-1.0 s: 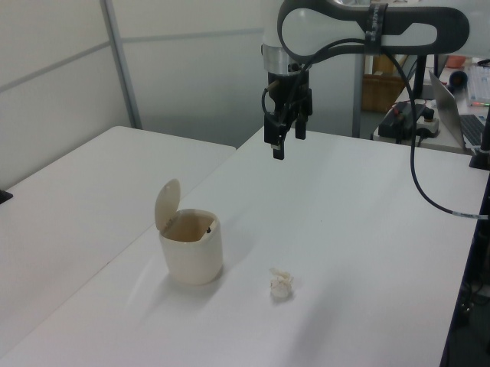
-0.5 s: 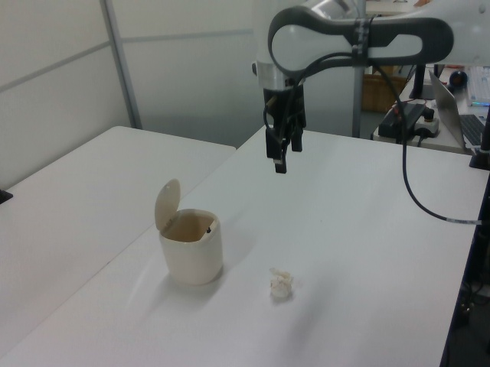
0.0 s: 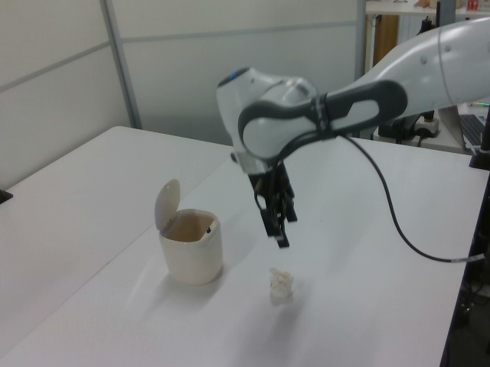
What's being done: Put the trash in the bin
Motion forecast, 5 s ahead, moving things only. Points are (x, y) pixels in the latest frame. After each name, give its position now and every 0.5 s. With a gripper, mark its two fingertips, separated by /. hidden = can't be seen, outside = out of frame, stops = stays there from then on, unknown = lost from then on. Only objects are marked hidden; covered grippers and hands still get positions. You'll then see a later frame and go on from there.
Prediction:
crumpled white tissue: (281, 284) (281, 284) (281, 284) (276, 279) (252, 249) (214, 224) (194, 240) hidden hidden hidden hidden
gripper: (293, 220)/(285, 243) (293, 257)/(286, 283) (291, 266)/(285, 292) (287, 275)/(284, 291) (260, 247)/(257, 261) (214, 197)/(206, 210) (211, 196)/(192, 218) (260, 182)/(241, 205) (283, 144)/(262, 165) (294, 137)/(272, 156) (294, 138)/(272, 156)

